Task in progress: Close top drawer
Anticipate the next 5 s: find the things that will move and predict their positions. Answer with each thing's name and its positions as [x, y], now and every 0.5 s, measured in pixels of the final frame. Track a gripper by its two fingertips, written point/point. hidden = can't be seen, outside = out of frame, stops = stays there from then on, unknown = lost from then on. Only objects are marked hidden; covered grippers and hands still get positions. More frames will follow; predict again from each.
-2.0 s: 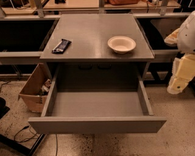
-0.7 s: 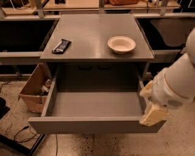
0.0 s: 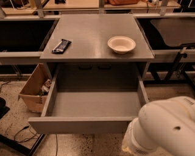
grey top drawer: [97, 96] [97, 96] [97, 96] [97, 96] [97, 95] [97, 94] [97, 91] [97, 84] [97, 82] [98, 80] [98, 75]
robot gripper with yellow fingers: [122, 147]/[129, 154] outside [121, 140]/[122, 144] [121, 135]/[122, 139] [121, 129]/[122, 133] [121, 124]/[122, 128] [121, 121]/[122, 125] [121, 114]/[121, 118] [120, 112]/[121, 117] [119, 111]/[119, 115] [118, 105]/[118, 110]

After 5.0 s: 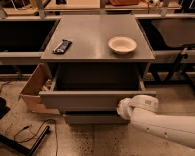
grey top drawer: [98, 75] [98, 72] [97, 68] [98, 66] [97, 62] [97, 62] [97, 62] [97, 61] [97, 59] stops
robot gripper with yellow fingers: [118, 105]/[118, 110] [118, 101]/[117, 105] [117, 97]/[116, 102] [116, 93]/[115, 97] [114, 88]/[113, 92] [115, 88]/[114, 92] [115, 88]/[114, 92] [115, 86]/[114, 97] [116, 81]/[114, 108] [116, 81]/[114, 104] [115, 84]/[113, 99]

